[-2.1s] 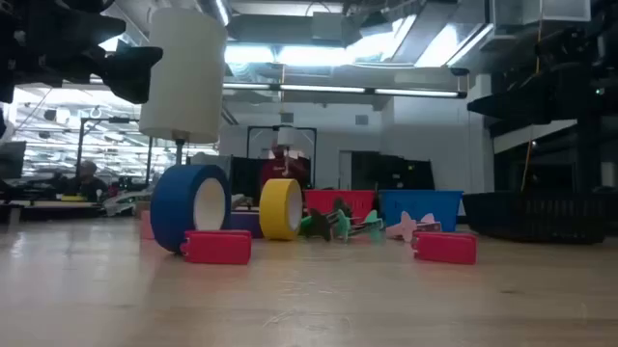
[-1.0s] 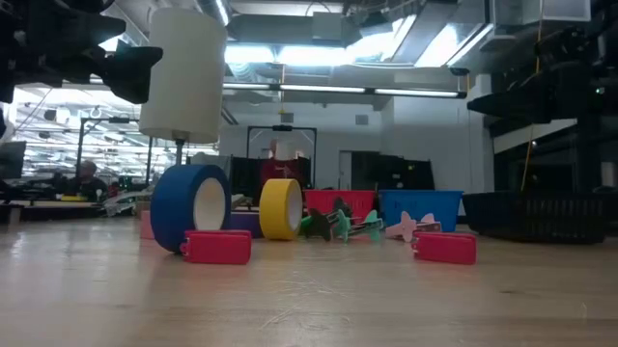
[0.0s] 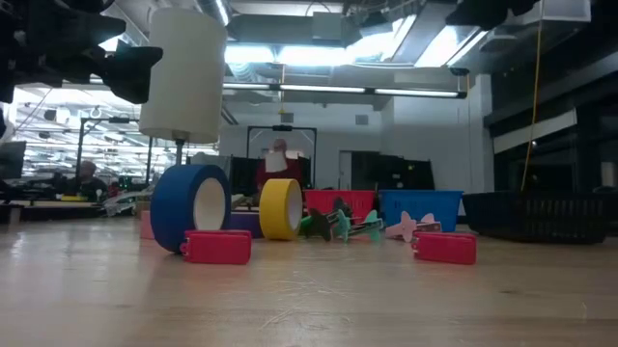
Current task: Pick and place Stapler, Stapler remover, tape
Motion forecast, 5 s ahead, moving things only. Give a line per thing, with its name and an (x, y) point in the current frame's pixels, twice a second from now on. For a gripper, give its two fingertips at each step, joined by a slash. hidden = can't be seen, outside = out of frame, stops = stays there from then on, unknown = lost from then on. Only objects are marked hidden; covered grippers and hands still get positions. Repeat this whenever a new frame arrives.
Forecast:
robot's right gripper: (462, 3)/(448, 17) outside/(441, 13) outside/(439, 10) outside outside outside (366, 8)/(361, 15) (364, 15)/(360, 21) (367, 88)/(360, 84) (348, 74)/(337, 70) (361, 103)/(343, 104)

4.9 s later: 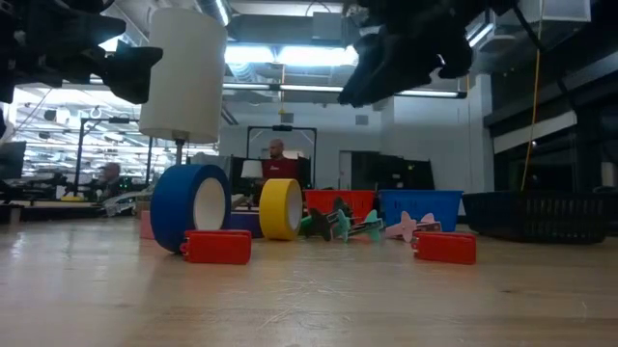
pink staple remover: (413, 227) (413, 227) (413, 227) (413, 227) (413, 227) (414, 227) (416, 227) (415, 223) (405, 202) (359, 120) (351, 83)
robot's left gripper: (160, 53)/(125, 29) (160, 53)/(125, 29) (160, 53)/(125, 29) (160, 53)/(125, 29) (160, 53)/(125, 29) (155, 49)/(115, 25) (151, 47)/(109, 22) stops
robot's right gripper: (357, 98)/(342, 97) (386, 118)/(371, 125) (412, 119)/(398, 139) (432, 140)/(421, 155) (420, 153)/(407, 160) (426, 185)/(430, 188) (424, 216)/(434, 220) (433, 224)/(437, 225) (417, 194)/(418, 195) (369, 109)/(370, 112) (366, 87)/(367, 89)

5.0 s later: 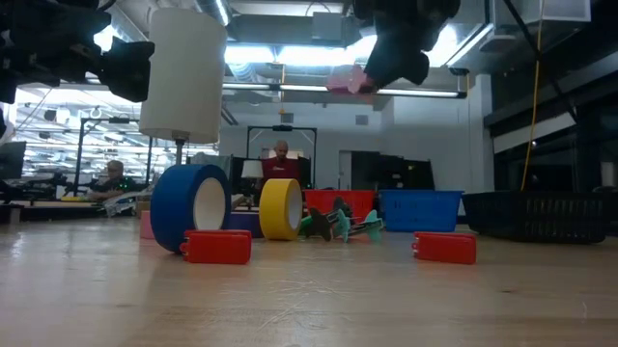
pink staple remover: (351, 83) (387, 125) (408, 166) (406, 188) hidden hidden hidden hidden hidden hidden hidden
robot's right gripper: (366, 87)/(367, 89) (396, 123)/(397, 123) (427, 166)/(428, 166) (418, 187)/(421, 186) (415, 188)/(422, 187) (391, 169)/(397, 171) (368, 128)/(370, 130) (358, 119)/(356, 124) (350, 119)/(346, 122) (335, 160)/(331, 162) (337, 181)/(337, 183)

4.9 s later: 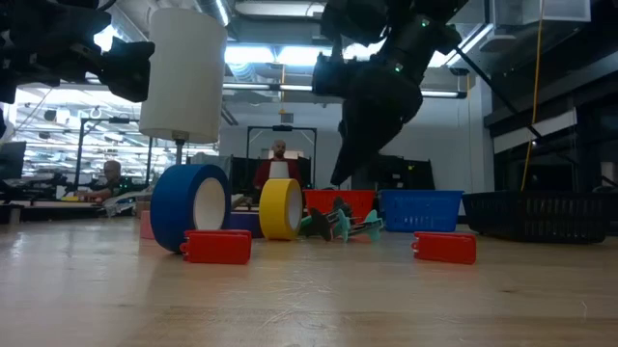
black staple remover: (324, 222) (324, 222) (326, 222) (327, 223) (327, 184) (335, 147) (374, 154) (401, 174) hidden hidden hidden
teal staple remover: (358, 227) (358, 227) (364, 227) (371, 227) stops
robot's right gripper: (338, 175)/(337, 178) (339, 189)/(340, 191) (340, 198)/(340, 199) (339, 196)/(339, 196) (336, 159)/(336, 159) (340, 119)/(340, 119) (384, 135)/(384, 135) (418, 165)/(418, 165) (404, 181)/(404, 181) (396, 174)/(397, 174) (380, 163)/(383, 163)

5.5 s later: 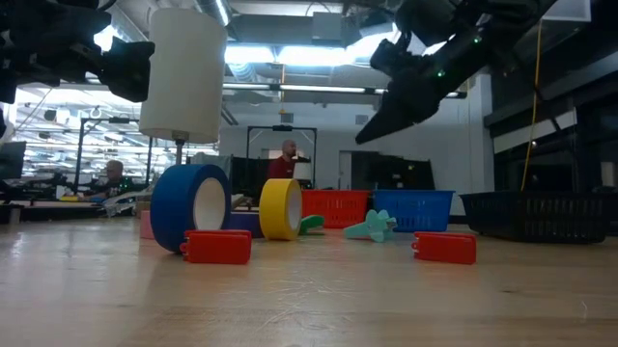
teal staple remover: (372, 227) (372, 227) (372, 227) (375, 227) (375, 226) (371, 204) (387, 137) (395, 125) (398, 151) (403, 174) (403, 181)
robot's right gripper: (357, 134)/(357, 134) (358, 119)/(353, 120) (359, 159)/(356, 161) (375, 203)/(376, 206) (387, 214)/(388, 216) (369, 186)/(369, 187) (385, 97)/(385, 97) (421, 133)/(421, 133) (408, 140)/(408, 140) (415, 166)/(415, 166) (408, 167)/(408, 167)

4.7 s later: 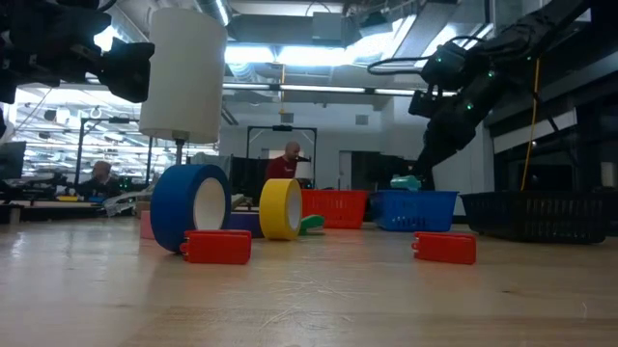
robot's right gripper: (414, 171)/(414, 171) (408, 166)/(408, 167) (405, 164)/(404, 165) (370, 123)/(369, 126) (320, 111)/(319, 113) (295, 149)/(292, 149) (304, 167)/(295, 164) (315, 196)/(307, 177) (293, 199)/(291, 179) (276, 187)/(276, 178) (272, 185)/(272, 181)

